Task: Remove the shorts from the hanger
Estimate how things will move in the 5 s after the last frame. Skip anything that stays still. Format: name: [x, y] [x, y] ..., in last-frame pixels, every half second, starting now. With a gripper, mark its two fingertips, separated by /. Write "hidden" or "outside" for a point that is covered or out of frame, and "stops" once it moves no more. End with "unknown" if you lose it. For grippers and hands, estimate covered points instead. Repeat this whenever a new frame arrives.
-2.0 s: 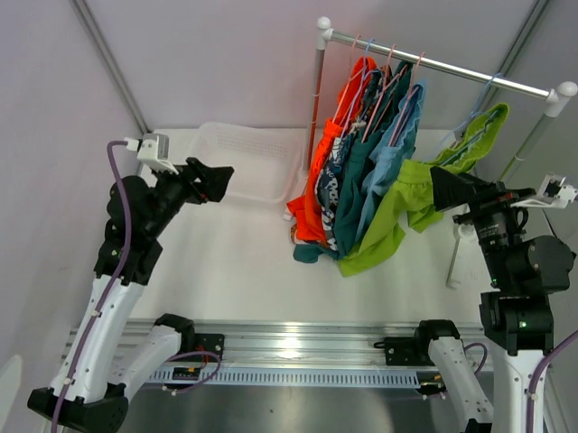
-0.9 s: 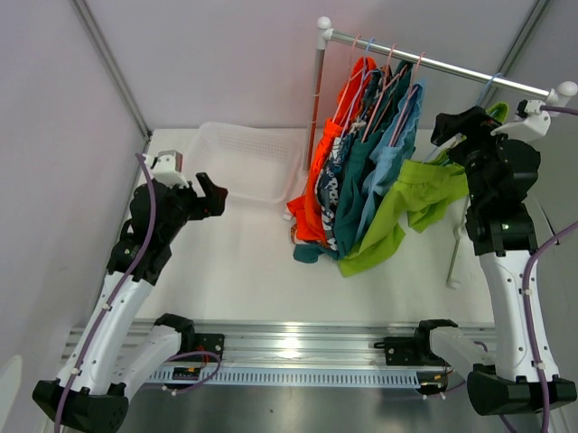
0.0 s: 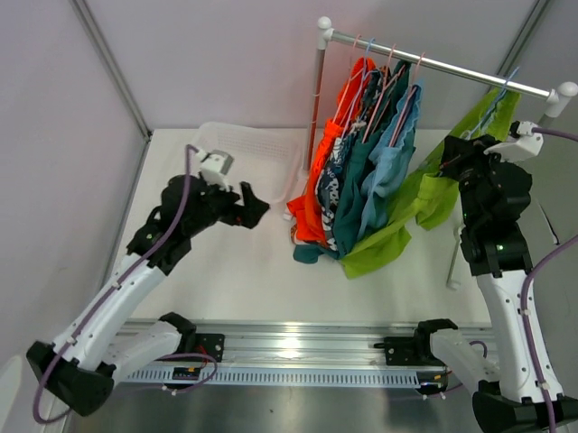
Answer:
lime green shorts: [424, 191] [431, 205] [431, 206] [431, 210] [414, 215] [411, 225] [383, 264] [298, 246] [225, 154] [246, 172] [244, 186]
blue wire hanger: [485, 124] [488, 120] [485, 121] [487, 119] [465, 138] [462, 141] [471, 125] [470, 141] [470, 143] [469, 143] [468, 138]
robot's left gripper: [240, 196]/[268, 205] [358, 207]/[377, 237] [397, 216]/[413, 243] [410, 232]/[410, 232] [379, 262]/[379, 262] [421, 213]/[421, 213] [368, 247]/[368, 247] [274, 143]/[274, 143] [209, 35]/[209, 35] [255, 103]/[256, 103] [226, 148]/[256, 145]
robot's right gripper: [451, 137]/[451, 137] [451, 135]/[451, 135] [448, 136]/[448, 136] [454, 136]/[454, 136] [459, 130]/[459, 131] [449, 134]/[449, 134] [463, 115]/[463, 115] [453, 141]/[456, 144] [432, 160]/[459, 179] [418, 177]/[445, 192] [418, 131]/[443, 140]

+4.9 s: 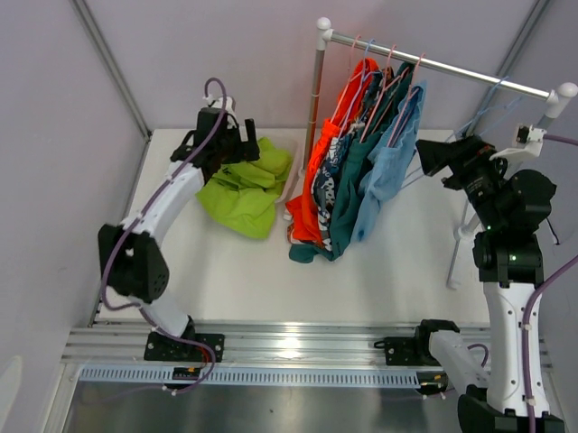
light blue shorts: [389, 163] [389, 163] [390, 162] [391, 159] [398, 155] [402, 158] [405, 173] [407, 184] [403, 189] [397, 193] [371, 230]
dark teal shorts: [354, 176] [354, 176] [355, 176] [356, 176] [359, 173] [360, 172] [364, 171] [365, 171] [364, 171] [362, 170] [366, 165]
blue wire hanger: [468, 137] [474, 141] [474, 137] [473, 137] [470, 144] stops
pink wire hanger: [406, 103] [406, 103] [406, 101] [408, 99] [422, 90] [430, 90] [439, 99] [437, 115] [436, 120] [433, 118] [428, 114]
robot's left gripper: [228, 153]/[258, 150] [207, 166]/[240, 166] [217, 189]/[248, 193] [277, 185]/[305, 204] [354, 197]/[374, 226] [385, 193]/[401, 218] [376, 238]/[376, 238] [380, 272]/[380, 272] [402, 241]/[402, 241] [366, 199]/[366, 199] [357, 207]/[357, 207]
robot's right gripper: [419, 140]/[444, 150] [386, 109]/[411, 119] [392, 112]/[402, 117] [396, 115]/[396, 115] [412, 96]/[412, 96] [417, 100]/[417, 100] [430, 107]/[430, 107] [436, 104]/[436, 104] [435, 109]/[435, 109] [433, 98]/[433, 98] [421, 100]/[421, 100]

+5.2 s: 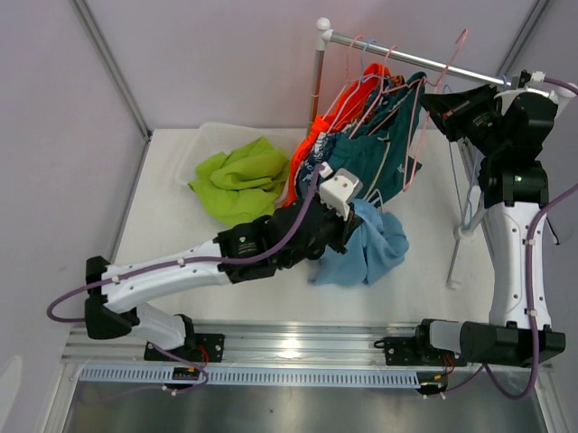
light blue shorts: [360, 245] [285, 234] [226, 154] [231, 159] stops
dark teal shorts: [368, 162] [365, 169] [361, 174] [361, 174] [361, 174] [361, 174] [361, 174] [362, 173] [368, 171] [369, 174] [370, 196]
pink wire hanger: [426, 113] [432, 124] [431, 136] [430, 133] [427, 133] [428, 133] [433, 132] stops
pink wire hanger: [383, 99] [382, 98] [382, 98] [382, 98] [382, 98] [382, 98] [382, 97] [386, 93] [394, 89] [393, 88] [399, 101]
robot's left gripper: [360, 217]/[360, 217] [284, 152]/[284, 152] [186, 29]/[186, 29] [240, 144]/[260, 146] [211, 136]/[246, 137] [209, 184]/[241, 187] [212, 186]/[244, 190] [215, 187]/[246, 192] [292, 184]/[317, 207] [354, 199]/[370, 225] [362, 222]/[362, 222]
robot's right gripper: [423, 98]/[423, 98] [426, 120]/[426, 120] [419, 125]/[430, 150] [421, 119]/[433, 141] [402, 72]/[418, 85] [365, 97]/[389, 111] [365, 106]/[378, 115] [370, 111]/[370, 111] [377, 104]/[377, 104] [375, 105]/[375, 105] [388, 103]/[388, 103]

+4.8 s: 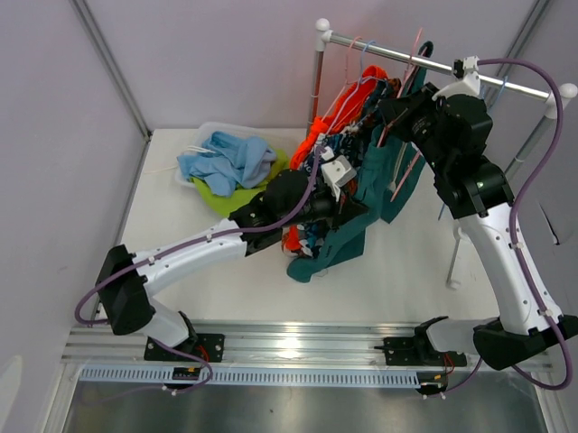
dark teal shorts: [373, 180] [365, 230] [365, 226] [375, 236] [361, 245] [282, 246] [226, 159] [222, 164] [224, 174] [219, 174] [218, 174]
blue and orange patterned shorts: [340, 163] [340, 163] [343, 158] [347, 162] [345, 154] [345, 158] [333, 164] [331, 170] [331, 175] stops
pink wire hanger: [401, 88] [396, 128] [409, 121] [422, 119] [421, 117] [417, 123] [417, 127] [412, 126] [417, 129] stops
robot's left gripper: [367, 209]/[367, 209] [340, 265]/[340, 265] [356, 262]/[356, 262] [369, 194]/[369, 194] [328, 238]/[328, 238] [265, 153]/[265, 153] [194, 12]/[194, 12] [245, 86]/[245, 86] [247, 126]/[274, 125] [207, 141]/[240, 141] [214, 174]/[245, 177]
robot's right gripper: [383, 103]/[383, 103] [387, 121]/[387, 122] [400, 110]/[400, 110] [420, 99]/[420, 99] [415, 98]/[415, 99] [408, 119]/[408, 119] [393, 129]/[416, 150] [392, 132]/[413, 145] [356, 93]/[379, 91] [332, 96]/[355, 103] [331, 103]/[346, 107]

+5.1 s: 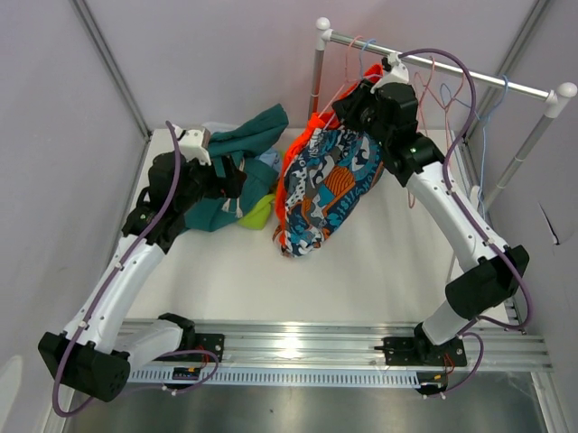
blue and orange patterned shorts: [331, 175] [340, 175] [348, 164] [351, 167] [360, 174] [360, 179] [365, 187] [363, 181] [353, 187] [343, 204] [324, 229]
pink wire hanger: [439, 133] [440, 133] [435, 133] [435, 133] [429, 129] [429, 127] [433, 127] [429, 129] [429, 132] stops
pink wire hanger: [419, 128] [419, 128] [413, 125] [406, 121] [410, 123] [408, 120] [413, 121] [412, 123] [408, 123] [406, 124] [410, 127]
blue wire hanger: [359, 93] [357, 89] [380, 80] [388, 82] [398, 86] [388, 91] [391, 104] [395, 101] [385, 101] [371, 105] [369, 109]
robot's left gripper: [213, 172]/[245, 175] [227, 170]/[256, 179] [288, 170]/[307, 198] [334, 187]/[350, 213] [342, 185]/[342, 185] [329, 232]/[329, 232] [324, 260]/[324, 260] [358, 193]/[358, 193] [330, 198]/[330, 198] [306, 197]/[306, 197] [284, 216]/[284, 216]
robot's right gripper: [335, 105]/[339, 106] [338, 108]/[338, 108] [361, 99]/[361, 99] [366, 103]/[366, 103] [375, 106]/[375, 106] [372, 100]/[372, 100] [383, 97]/[383, 97] [369, 107]/[369, 107] [370, 103]/[370, 103] [365, 94]/[365, 94] [363, 95]/[363, 95]

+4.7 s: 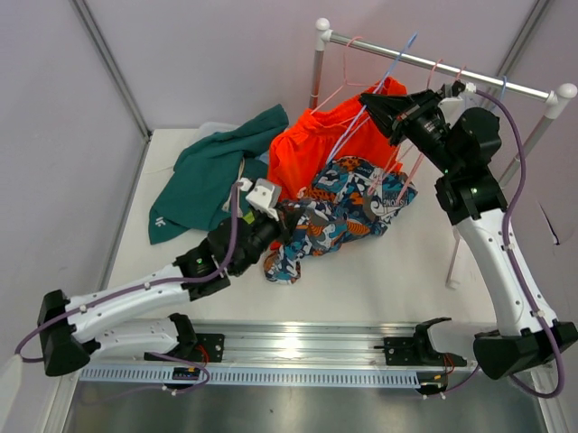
blue and orange patterned shorts: [341, 211] [307, 247] [228, 209] [190, 153] [209, 146] [221, 147] stops
blue wire hanger: [368, 105] [370, 112] [378, 119] [383, 117] [380, 115] [379, 114] [381, 115] [384, 114] [377, 121] [379, 113] [382, 119]
pink wire hanger: [350, 93] [350, 93] [350, 93] [350, 93] [350, 93] [350, 93] [350, 93] [350, 91] [336, 82] [344, 72] [360, 72]
robot's left gripper: [303, 208]/[303, 208] [275, 221]/[275, 221] [196, 123]/[196, 123] outside [274, 97]/[284, 99] [238, 134]/[269, 139] [206, 177]/[239, 183] [207, 175]/[240, 180] [208, 176]/[240, 180] [243, 170]/[268, 188] [293, 180]/[310, 203]
robot's right gripper: [362, 96]/[362, 96] [365, 95]/[365, 95] [368, 106]/[371, 133] [375, 148]/[382, 171] [359, 157]/[371, 174] [321, 91]/[338, 102] [306, 91]/[332, 103] [308, 97]/[331, 107] [307, 109]/[308, 109] [309, 98]/[310, 99] [324, 101]/[325, 102]

